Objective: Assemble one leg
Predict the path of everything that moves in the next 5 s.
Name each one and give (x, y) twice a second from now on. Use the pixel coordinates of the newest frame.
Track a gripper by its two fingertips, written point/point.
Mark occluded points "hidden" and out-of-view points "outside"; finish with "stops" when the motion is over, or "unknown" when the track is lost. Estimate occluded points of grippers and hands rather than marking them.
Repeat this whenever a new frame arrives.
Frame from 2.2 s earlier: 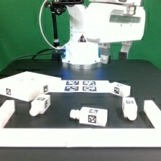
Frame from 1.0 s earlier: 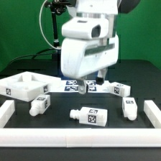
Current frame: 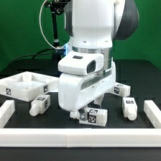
white table leg: (91, 116) (88, 104) (83, 82) (84, 84) (83, 87) (83, 89) stops
gripper: (84, 120)/(96, 112) (84, 109)/(91, 105) (78, 83)/(85, 81) (78, 82)/(85, 80) (78, 89)/(85, 87) (76, 90)/(86, 87) (83, 80)/(104, 77) (108, 84)/(132, 82) (107, 89)/(131, 88) (118, 101)/(141, 99) (119, 106)/(138, 104)

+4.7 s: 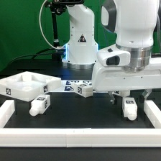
white table leg: (130, 108) (132, 106) (136, 94) (144, 81) (145, 81) (142, 89) stops
gripper: (117, 104)/(141, 102) (124, 105)/(134, 104) (131, 86)/(141, 86) (137, 79)/(147, 79) (139, 80)/(148, 79) (137, 87)/(145, 86) (132, 82)/(148, 81) (112, 67)/(132, 65) (109, 69)/(130, 67) (79, 68)/(99, 65) (73, 69)/(93, 66)

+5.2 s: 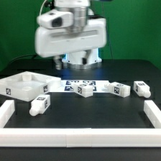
white square tabletop: (27, 86) (27, 86) (27, 86) (27, 86) (27, 86) (27, 86) (29, 83) (47, 69) (77, 81) (84, 88) (95, 98)
gripper: (63, 69)/(83, 64) (35, 74)/(54, 68) (14, 78)/(31, 72) outside/(15, 81) outside/(16, 87) (6, 92)/(11, 89) (6, 87)/(7, 86) (19, 69)/(21, 69) (39, 72)/(41, 72) (41, 78)/(44, 78) (60, 94)/(62, 94)

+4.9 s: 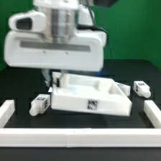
white square tabletop: (90, 94) (112, 113) (121, 117) stops
gripper: (53, 87)/(56, 87) (77, 107)/(79, 107) (85, 113)/(87, 113) (83, 114)/(88, 114) (76, 93)/(102, 95) (93, 81)/(120, 83) (97, 82)/(121, 83) (94, 82)/(117, 82) (72, 81)/(93, 79) (75, 80)/(96, 79) (76, 81)/(96, 80)

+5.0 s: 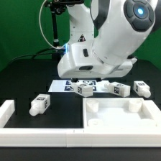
white table leg: (83, 89) (83, 89) (83, 89) (83, 89) (87, 85) (102, 68) (125, 67) (134, 65) (138, 66) (136, 68) (140, 86)
gripper: (76, 81)/(96, 80) (75, 83)/(95, 82) (77, 85)/(96, 84) (79, 85)/(91, 85) (84, 79)/(92, 78) (93, 65)/(103, 64) (119, 62)/(128, 62) (126, 60)/(136, 60) (128, 62)/(140, 61) (125, 60)/(137, 60) (130, 83)/(142, 82)

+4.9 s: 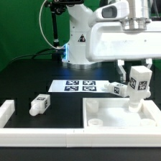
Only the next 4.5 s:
white table leg: (139, 85) (143, 88) (150, 99) (151, 107) (150, 107) (150, 107) (151, 107) (151, 107) (150, 107) (150, 107)
gripper: (128, 79)/(140, 78) (137, 84)/(149, 83) (142, 95)/(154, 94) (142, 102)/(154, 101) (140, 103)/(152, 102) (132, 103)/(159, 101) (138, 98)/outside (136, 103)/outside (144, 101)/(158, 101) (145, 101)/(159, 103)

